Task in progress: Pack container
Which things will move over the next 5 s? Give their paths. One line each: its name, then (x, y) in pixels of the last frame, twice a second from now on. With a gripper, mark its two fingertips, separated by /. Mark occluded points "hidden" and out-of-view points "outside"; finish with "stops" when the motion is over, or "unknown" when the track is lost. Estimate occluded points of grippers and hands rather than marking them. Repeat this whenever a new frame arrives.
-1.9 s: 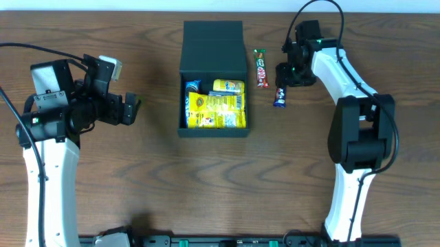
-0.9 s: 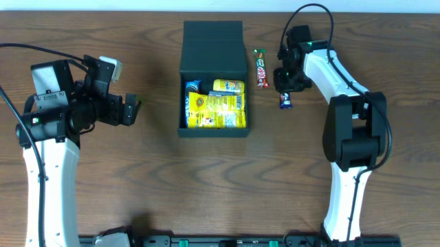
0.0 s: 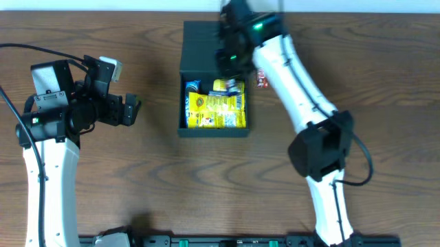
dark blue chocolate bar: (230, 73) (204, 91) (184, 105) stops
red and green KitKat bar: (261, 68) (261, 68) (261, 68) (261, 68) (261, 68) (261, 68) (263, 68) (264, 62) (252, 52) (217, 68) (193, 96)
right gripper: (224, 71)/(235, 70) (199, 89)/(210, 88) (185, 98)/(197, 98) (219, 76)/(232, 76) (254, 54)/(267, 54) (259, 58)/(271, 57) (256, 68)/(268, 67) (259, 62)/(269, 60) (246, 53)/(257, 51) (211, 69)/(223, 67) (187, 95)/(199, 94)

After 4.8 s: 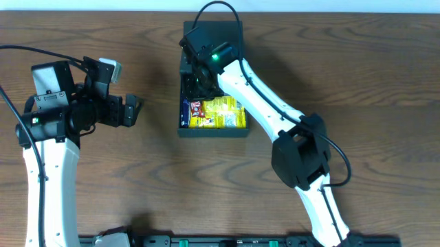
red and green KitKat bar: (195, 93) (192, 102) (192, 102) (192, 102) (192, 102) (192, 102) (192, 103) (192, 103) (192, 103) (192, 102) hidden
dark green box with hinged lid: (213, 80) (213, 80) (213, 80) (213, 80) (213, 80) (213, 80) (213, 79) (212, 77) (212, 74) (212, 71) (213, 85)
left gripper: (142, 103)/(137, 111) (142, 104)/(137, 111) (143, 80)/(140, 86) (148, 58)/(146, 63) (173, 47)/(170, 51) (175, 53)/(173, 56) (179, 53)/(177, 55) (178, 46)/(177, 50) (177, 36)/(176, 41) (176, 27)/(176, 32) (176, 37)/(176, 41)
right gripper: (188, 94)/(200, 93) (184, 97)/(197, 96) (228, 66)/(239, 66) (266, 42)/(275, 43) (264, 64)/(267, 67) (252, 62)/(254, 65) (244, 59)/(246, 63) (244, 50)/(245, 55) (248, 40)/(249, 46) (252, 30)/(252, 37) (256, 36)/(257, 41)

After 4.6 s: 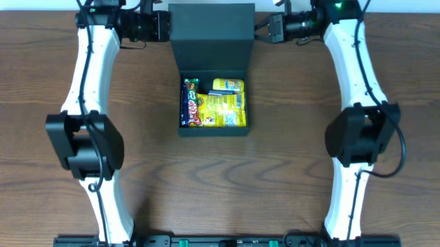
dark green box with hinged lid: (212, 70) (213, 89) (213, 104) stops
left gripper: (176, 25)/(176, 30) (176, 40)/(176, 44) (176, 54)/(175, 57) (192, 66)/(189, 72) (185, 113)/(178, 126) (173, 163)/(156, 179) (183, 177)/(155, 186) (168, 167)/(150, 180) (140, 153)/(141, 173) (135, 157)/(140, 175) (135, 157)/(140, 175)
right gripper: (253, 28)/(253, 36) (257, 38)/(258, 43) (264, 47)/(265, 50) (278, 53)/(279, 57) (284, 112)/(288, 117) (280, 179)/(297, 181) (274, 195)/(302, 191) stops

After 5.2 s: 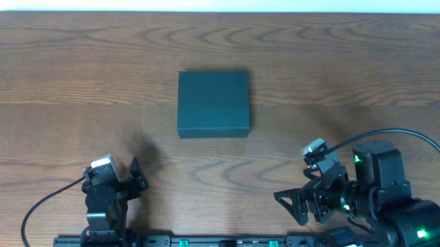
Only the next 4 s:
right gripper: (274, 195)/(302, 191) (274, 195)/(302, 191) (276, 192)/(303, 189) (279, 190)/(300, 200) (275, 195)/(295, 204) stops

